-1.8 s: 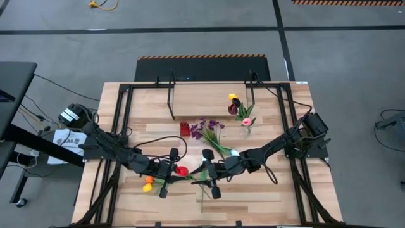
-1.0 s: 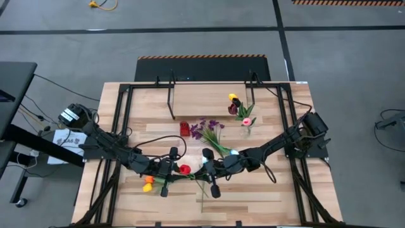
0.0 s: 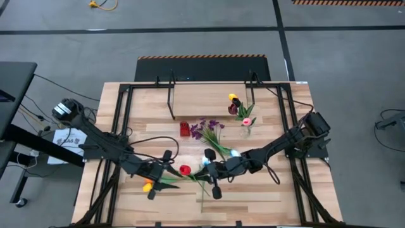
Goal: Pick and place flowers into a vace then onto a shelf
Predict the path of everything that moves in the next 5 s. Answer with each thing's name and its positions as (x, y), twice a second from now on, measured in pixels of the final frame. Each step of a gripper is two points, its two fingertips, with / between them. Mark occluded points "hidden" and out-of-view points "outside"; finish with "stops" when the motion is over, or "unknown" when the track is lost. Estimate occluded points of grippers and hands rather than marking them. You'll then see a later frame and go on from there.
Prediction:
red tulip: (192, 177) (235, 182) (267, 146) (274, 119) (276, 107) (270, 104) (268, 104) (268, 104) (267, 104) (266, 105) (263, 108)
robot's left gripper: (182, 179)/(179, 188) (177, 175)/(175, 185) (178, 177)/(173, 186) (180, 159)/(175, 168) (183, 152)/(180, 161) stops
robot's right gripper: (192, 178)/(192, 178) (225, 182)/(225, 182) (258, 143)/(258, 143) (266, 118)/(266, 118) (269, 106)/(269, 106) (263, 103)/(263, 103) (263, 103)/(263, 103) (263, 103)/(263, 103) (263, 103)/(263, 103) (262, 104)/(263, 102) (260, 107)/(262, 105)

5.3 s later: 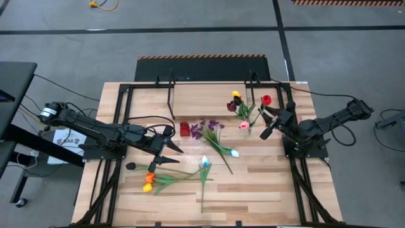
robot's left gripper: (183, 153)/(180, 162) (180, 153)/(176, 162) (165, 134)/(162, 143) (156, 147)/(152, 156) (150, 153)/(145, 161) (147, 159)/(140, 167) stops
robot's right gripper: (259, 109)/(261, 106) (253, 120)/(258, 112) (253, 123)/(257, 115) (256, 123)/(260, 116) (261, 141)/(262, 135) (263, 168)/(262, 163) (250, 180)/(250, 174) (225, 188)/(225, 181) (209, 193)/(209, 187) (194, 185)/(194, 178) (196, 187)/(196, 181)

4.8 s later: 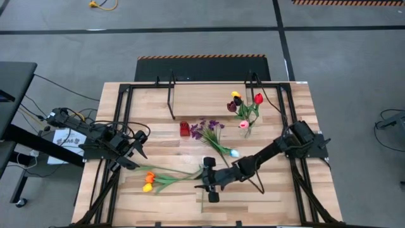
orange tulip: (166, 178) (166, 178) (166, 178) (166, 178) (166, 178) (166, 178) (166, 177) (167, 180) (163, 174) (157, 161) (156, 150)
yellow tulip: (165, 183) (165, 183) (165, 183) (165, 183) (165, 183) (165, 183) (165, 183) (165, 185) (165, 193) (165, 204) (166, 203)
blue and white tulip: (204, 175) (204, 175) (201, 175) (200, 175) (201, 175) (201, 175) (202, 174) (204, 174) (207, 171) (209, 163) (210, 156)
robot's right gripper: (195, 186)/(194, 180) (196, 185)/(196, 179) (191, 189)/(190, 183) (191, 186)/(191, 181) (191, 184)/(191, 179) (191, 181)/(191, 176) (195, 178)/(195, 175) (194, 177)/(194, 177) (193, 183)/(193, 183) (190, 167)/(190, 167) (186, 155)/(186, 155)

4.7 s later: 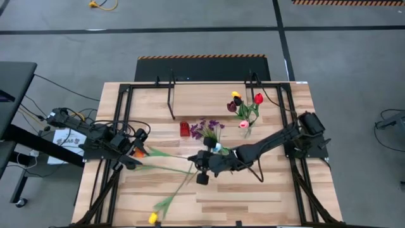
orange tulip: (155, 153) (157, 147) (159, 143) (152, 155) (143, 155) (140, 142) (140, 142) (145, 144) (154, 148) (162, 151) (174, 158)
blue and white tulip: (209, 158) (211, 155) (212, 153) (207, 160) (205, 161) (208, 154) (208, 154) (202, 158) (194, 164) (185, 171) (185, 169)
robot's left gripper: (149, 156)/(143, 164) (150, 154)/(144, 162) (148, 149)/(144, 158) (155, 131)/(155, 139) (153, 142)/(151, 151) (154, 143)/(151, 152) (159, 142)/(157, 151) (159, 141)/(156, 149) (165, 148)/(165, 148) (175, 157)/(175, 157) (185, 163)/(185, 163)
robot's right gripper: (189, 159)/(189, 159) (188, 149)/(188, 149) (191, 148)/(191, 148) (186, 168)/(186, 168) (179, 158)/(179, 158) (177, 150)/(177, 150) (177, 151)/(177, 151) (177, 152)/(177, 152) (178, 154)/(178, 152) (177, 161)/(178, 154) (178, 163)/(179, 155)

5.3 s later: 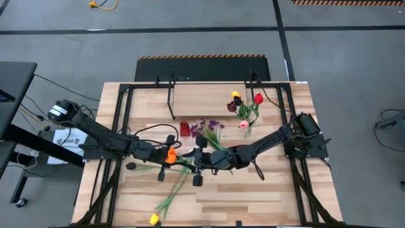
orange tulip: (178, 160) (179, 159) (181, 161) (199, 168) (255, 162) (270, 129) (273, 114) (276, 105) (279, 111) (279, 137) (277, 165)
robot's left gripper: (186, 163)/(186, 163) (186, 164)/(186, 164) (177, 165)/(176, 168) (157, 155)/(156, 157) stops
robot's right gripper: (178, 163)/(179, 157) (180, 160)/(180, 159) (181, 159)/(181, 159) (192, 171)/(192, 171) (250, 163)/(250, 163) (267, 124)/(267, 124) (267, 119)/(267, 119) (270, 108)/(270, 108) (280, 99)/(280, 99) (275, 143)/(275, 143) (265, 185)/(265, 185)

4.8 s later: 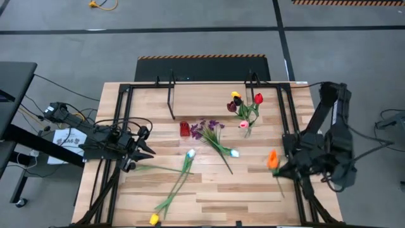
orange tulip: (275, 168) (279, 160) (281, 147) (281, 125) (279, 115) (276, 113) (275, 107) (269, 106) (265, 112) (262, 116) (263, 118)
robot's right gripper: (273, 173)/(273, 173) (252, 183)/(252, 183) (275, 141)/(275, 141) (272, 121)/(272, 121) (270, 117)/(270, 117) (267, 114)/(267, 114) (266, 108)/(267, 108) (261, 107)/(261, 107) (259, 109)/(261, 105) (255, 115)/(259, 106) (254, 119)/(257, 109)

